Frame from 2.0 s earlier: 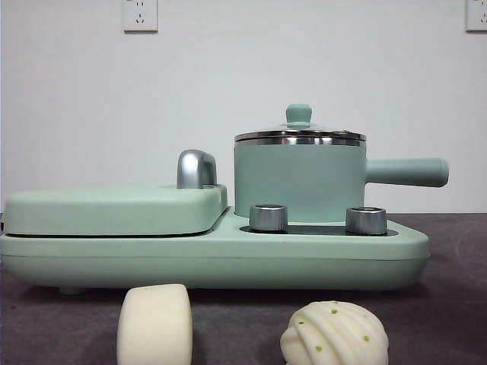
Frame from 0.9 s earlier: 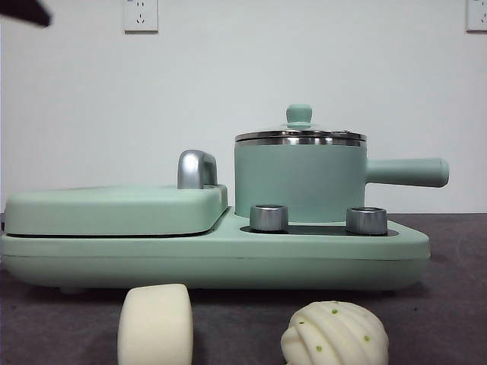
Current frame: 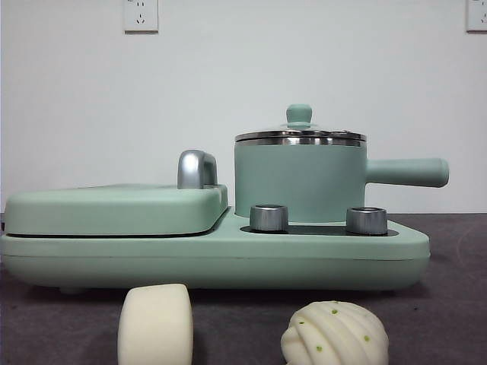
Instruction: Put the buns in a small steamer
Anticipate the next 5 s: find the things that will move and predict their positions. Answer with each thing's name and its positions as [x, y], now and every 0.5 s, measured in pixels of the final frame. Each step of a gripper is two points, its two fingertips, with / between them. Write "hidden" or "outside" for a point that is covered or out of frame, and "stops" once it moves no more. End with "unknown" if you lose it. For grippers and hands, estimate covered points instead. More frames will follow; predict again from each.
glass lid with green knob: [300, 128] [300, 128] [300, 128] [300, 128] [300, 128] [300, 128] [300, 128] [300, 127] [297, 118] [254, 91] [184, 96]
left gripper: outside [94, 17]/[126, 0] [122, 49]/[169, 1] [160, 69]/[211, 27] [211, 81]/[262, 45] [254, 99]/[303, 71] [277, 120]/[316, 106] [287, 120]/[312, 117] [284, 106]/[309, 103] [243, 79]/[265, 75] [174, 85]/[195, 83]

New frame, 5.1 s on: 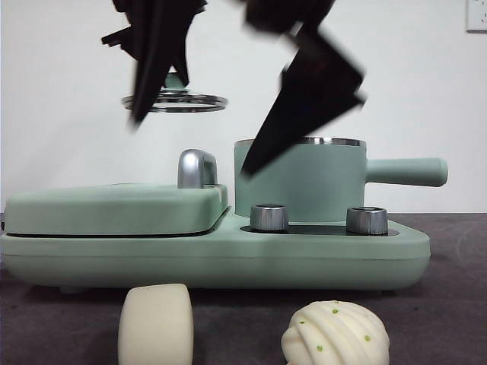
glass lid with green knob: [175, 97] [150, 95] [136, 94] [133, 94] [133, 94] [133, 94] [137, 94] [142, 93] [147, 93] stops
plain white rectangular bun: [155, 328] [155, 328] [186, 223] [255, 113] [288, 140] hidden hidden hidden hidden hidden hidden
twisted bun with green specks: [335, 337] [335, 337] [335, 337] [335, 337] [335, 337] [335, 337] [335, 337] [335, 337] [335, 337] [331, 334] [314, 103]
left gripper: [165, 87]/[186, 84] [141, 84]/[162, 82] [127, 83]/[147, 81] [125, 84]/[145, 81] [125, 84]/[145, 81] [125, 84]/[145, 81] [128, 83]/[148, 81] [133, 82]/[154, 80] [138, 82]/[158, 79] stops
right gripper: [135, 125]/[245, 175] [116, 274]/[210, 286] [153, 221]/[214, 217] [237, 112]/[269, 108] [263, 132]/[298, 133] [243, 114]/[298, 127] [294, 23]/[351, 35] [393, 52]/[466, 100] [279, 348]/[388, 308] [305, 355]/[363, 318] [290, 103]/[337, 96]

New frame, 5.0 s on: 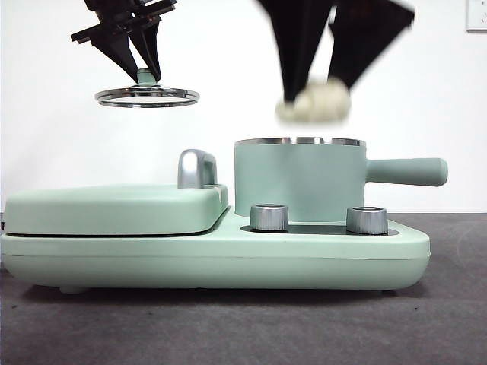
glass lid with green knob: [147, 93] [147, 93] [147, 93] [147, 93] [149, 93] [196, 94] [284, 79] [309, 79] [294, 115] [296, 126] [297, 126]
twisted bun with green specks: [314, 102] [328, 131] hidden hidden hidden hidden hidden hidden hidden hidden hidden
left gripper: [138, 82]/[158, 79] [138, 82]/[158, 79] [138, 82]/[158, 79] [138, 82]/[158, 79] [139, 82]/[161, 79] [185, 82]/[207, 79] [269, 65]/[294, 59] [293, 64]/[321, 59] [281, 102]/[308, 98] [284, 115]/[310, 112] [285, 118]/[311, 115]
right gripper: [289, 102]/[337, 94] [309, 132]/[340, 127] [309, 157]/[336, 152] [302, 157]/[344, 156] [337, 59]/[387, 70] outside outside outside outside outside outside

